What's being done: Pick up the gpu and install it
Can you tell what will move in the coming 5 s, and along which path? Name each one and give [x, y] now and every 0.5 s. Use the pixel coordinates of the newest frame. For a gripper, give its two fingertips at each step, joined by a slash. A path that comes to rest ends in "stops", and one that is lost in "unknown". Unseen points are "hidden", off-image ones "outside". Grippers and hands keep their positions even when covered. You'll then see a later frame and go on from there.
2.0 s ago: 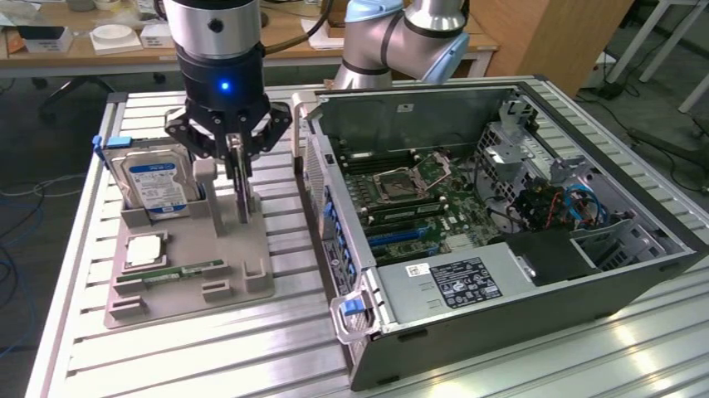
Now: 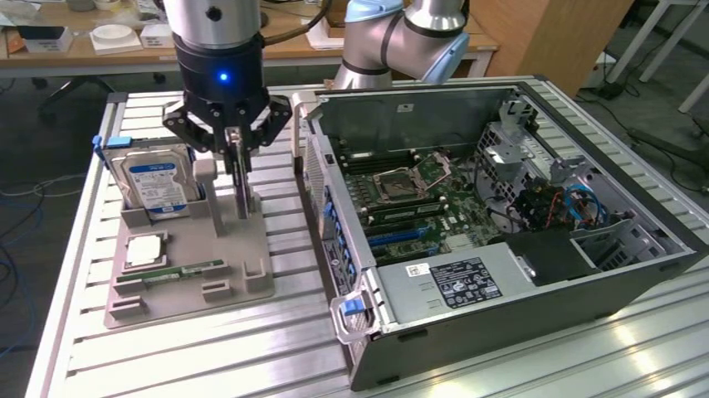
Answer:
black graphics card: [238, 175] [238, 173] [238, 171] [238, 169] [238, 168] [238, 166] [238, 165] [237, 164] [237, 163] stops

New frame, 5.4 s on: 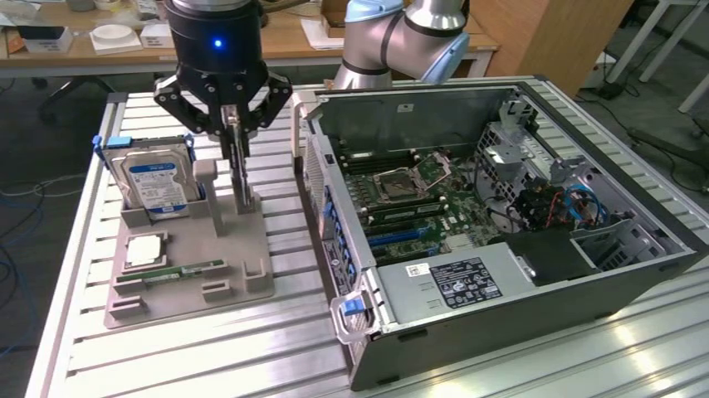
black graphics card: [236, 156] [236, 153] [235, 150] [235, 148] [235, 145] [234, 143] [234, 141] [234, 139] [233, 137] stops
gripper: [244, 156]/[229, 158] [243, 154]/[228, 155] [243, 151]/[228, 152] [242, 148]/[227, 150] [242, 146]/[227, 147] [242, 144]/[226, 146] [242, 143]/[226, 144] [242, 141]/[226, 143] [241, 139]/[225, 140] stops

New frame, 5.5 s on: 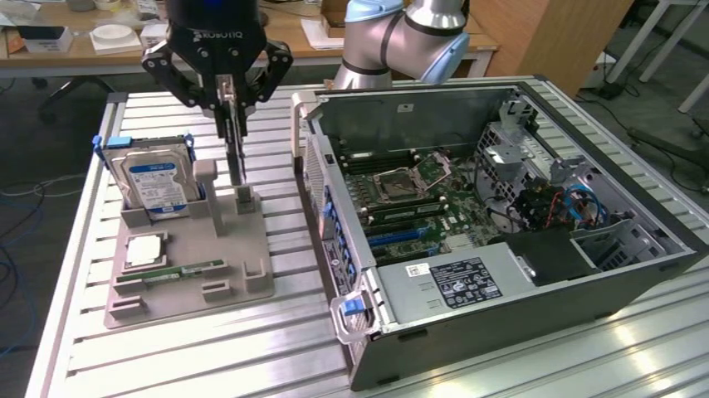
black graphics card: [233, 132] [232, 129] [231, 125] [230, 120] [230, 116] [230, 114] [235, 114] [240, 113] [247, 112] [254, 112] [261, 112]
gripper: [241, 136]/[225, 138] [240, 134]/[224, 136] [240, 131]/[223, 132] [239, 126]/[223, 128] [239, 122]/[222, 124] [239, 121]/[222, 122] [242, 121]/[225, 122] [248, 120]/[232, 122] [258, 120]/[241, 121] [262, 119]/[246, 120] [267, 119]/[251, 120]

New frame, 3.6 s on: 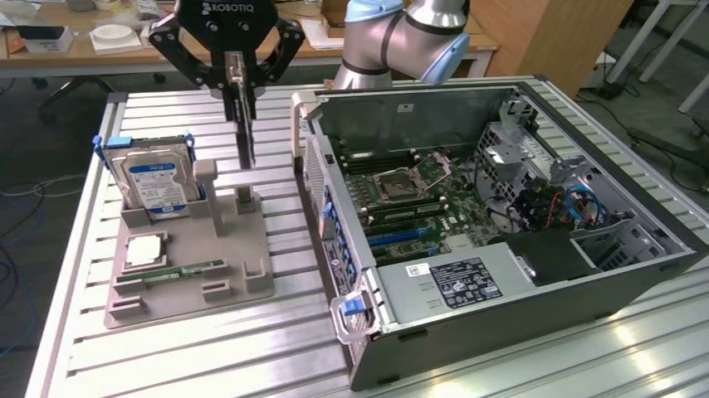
black graphics card: [241, 113] [248, 112] [255, 112] [262, 112] [266, 112] [270, 112] [281, 111] [288, 111] [292, 111] [296, 111] [300, 110]
gripper: [251, 120]/[234, 122] [259, 120]/[242, 121] [263, 119]/[247, 120] [268, 119]/[252, 120] [272, 118]/[256, 120] [277, 118]/[261, 119] [288, 117]/[272, 118] [291, 117]/[276, 118] [295, 116]/[279, 118] [298, 116]/[283, 117] [302, 116]/[286, 117]

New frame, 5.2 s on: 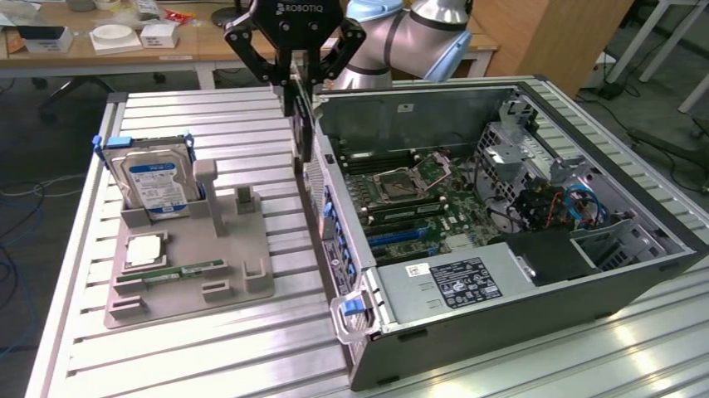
black graphics card: [301, 109] [305, 109] [309, 109] [312, 109] [317, 109] [321, 109] [325, 109] [330, 108] [334, 108] [338, 108] [342, 108]
gripper: [303, 116]/[288, 117] [306, 115]/[291, 117] [310, 115]/[294, 116] [313, 115]/[298, 116] [317, 115]/[302, 116] [320, 114]/[306, 115] [324, 114]/[309, 115] [328, 114]/[313, 115] [331, 113]/[316, 114] [334, 113]/[320, 114] [338, 113]/[323, 114]

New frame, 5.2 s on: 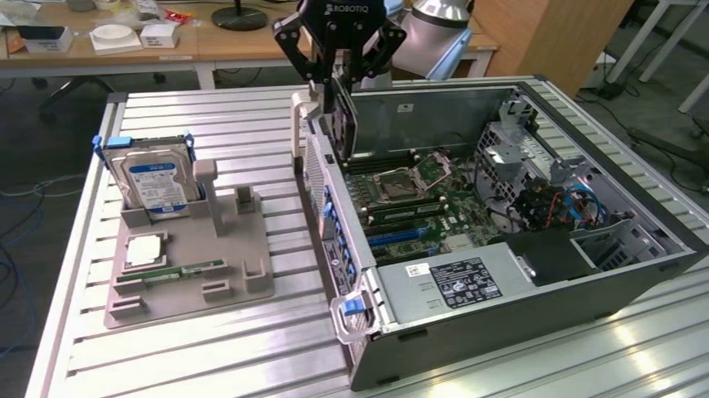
black graphics card: [343, 108] [347, 108] [351, 108] [355, 107] [359, 107] [363, 107] [367, 107] [370, 107] [374, 106] [378, 106] [382, 106]
gripper: [339, 113]/[325, 114] [343, 112]/[329, 113] [347, 112]/[333, 113] [351, 112]/[337, 113] [354, 111]/[340, 112] [358, 111]/[343, 112] [361, 111]/[347, 112] [365, 111]/[351, 112] [369, 110]/[355, 111] [373, 110]/[359, 111] [377, 110]/[363, 111]

